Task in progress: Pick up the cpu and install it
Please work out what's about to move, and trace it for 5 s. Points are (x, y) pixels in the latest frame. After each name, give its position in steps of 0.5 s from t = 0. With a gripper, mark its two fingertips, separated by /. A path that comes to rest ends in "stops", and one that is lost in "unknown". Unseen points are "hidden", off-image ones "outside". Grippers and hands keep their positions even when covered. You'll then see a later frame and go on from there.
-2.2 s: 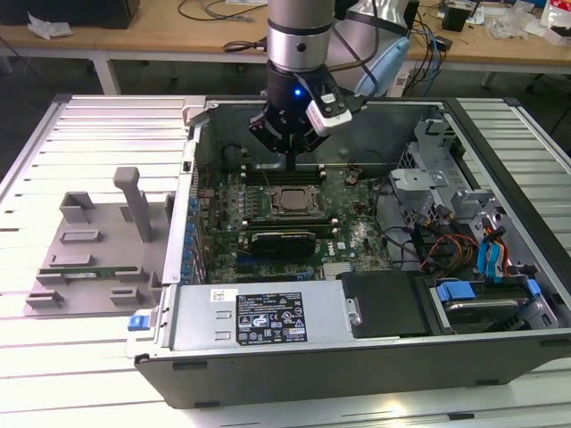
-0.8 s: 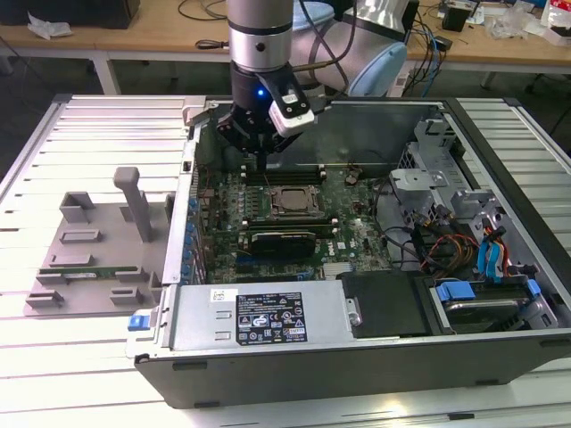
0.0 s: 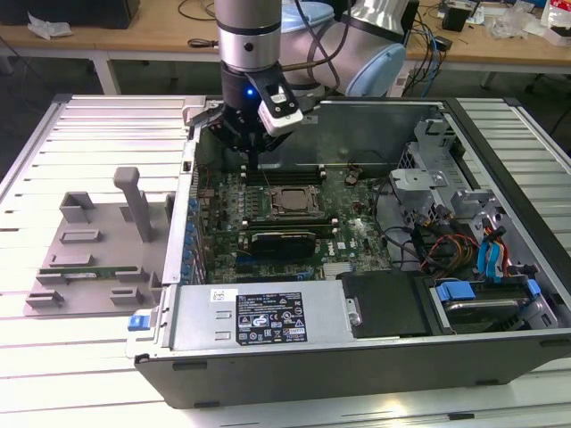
metal CPU socket lever: (265, 177) (266, 176) (266, 176) (267, 175) (267, 175) (269, 175) (275, 176) (288, 178) stops
gripper: (254, 169)/(254, 169) (251, 165)/(251, 165) (251, 162)/(250, 162) (255, 162)/(255, 162) (259, 162)/(259, 162) (262, 162)/(261, 162) (266, 162)/(266, 162) (270, 162)/(270, 162) (273, 163)/(273, 163) (274, 166)/(273, 166) (276, 171)/(275, 171)

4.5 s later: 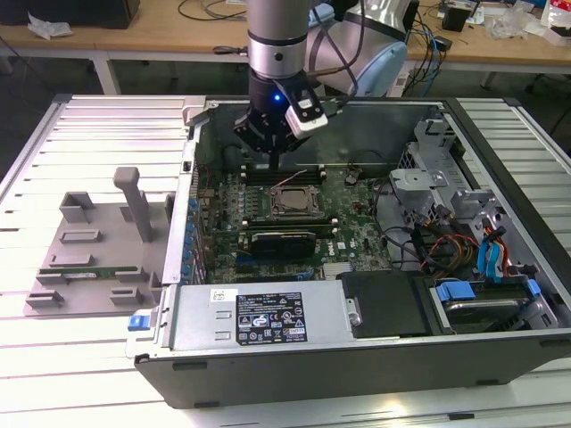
gripper: (274, 166)/(273, 166) (276, 171)/(275, 171) (282, 175)/(281, 175) (286, 178)/(286, 178) (293, 181)/(292, 181) (297, 184)/(297, 184) (301, 186)/(301, 186) stops

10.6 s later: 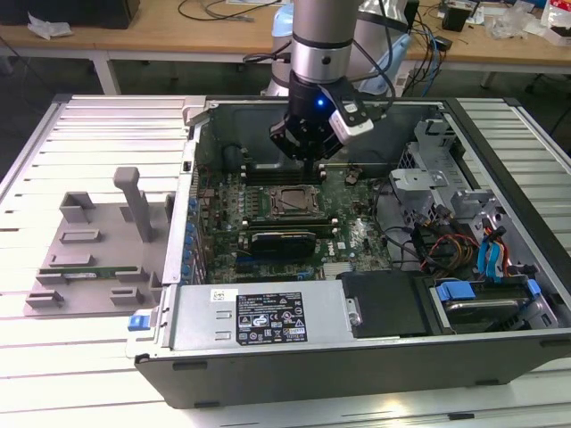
gripper: (306, 175)/(306, 175) (307, 173)/(306, 173) (307, 173)/(306, 173) (307, 174)/(306, 174) (307, 177)/(307, 177) (308, 181)/(307, 181) (307, 186)/(307, 186) (306, 190)/(305, 190) (299, 199)/(299, 199) (293, 204)/(293, 204) (286, 206)/(285, 206)

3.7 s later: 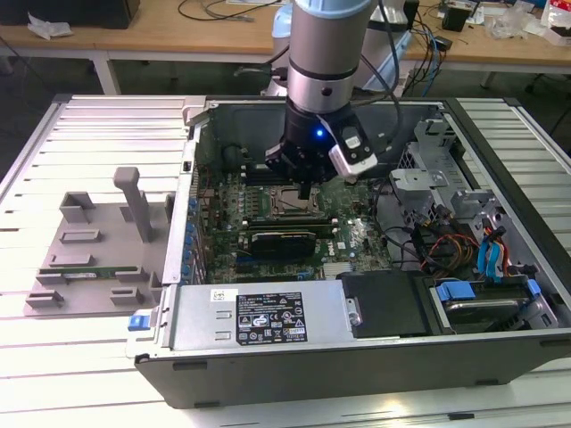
gripper: (305, 194)/(304, 194) (297, 201)/(297, 201) (289, 204)/(288, 204) (284, 208)/(283, 208) (275, 217)/(275, 217) (270, 219)/(270, 219) (268, 217)/(268, 217) (267, 217)/(267, 217) (272, 213)/(271, 213) (289, 211)/(289, 211) (293, 207)/(292, 207)

